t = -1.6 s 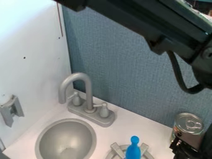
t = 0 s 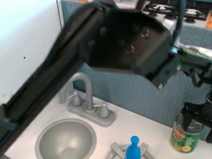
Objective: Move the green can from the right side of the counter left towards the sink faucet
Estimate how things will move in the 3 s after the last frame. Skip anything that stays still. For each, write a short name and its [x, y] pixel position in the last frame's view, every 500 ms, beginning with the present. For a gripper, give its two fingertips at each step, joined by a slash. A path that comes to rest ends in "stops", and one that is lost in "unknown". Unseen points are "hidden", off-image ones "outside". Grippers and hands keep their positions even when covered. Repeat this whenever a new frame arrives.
green can: [186, 133] [180, 130] [174, 128] [165, 124] [143, 116] [137, 116] [136, 118]
black robot gripper: [184, 130]/[207, 142] [179, 128]/[201, 141] [173, 126]/[195, 140] [165, 123]/[186, 138] [146, 112]/[161, 127] [141, 109]/[158, 124] [142, 106]/[163, 120]

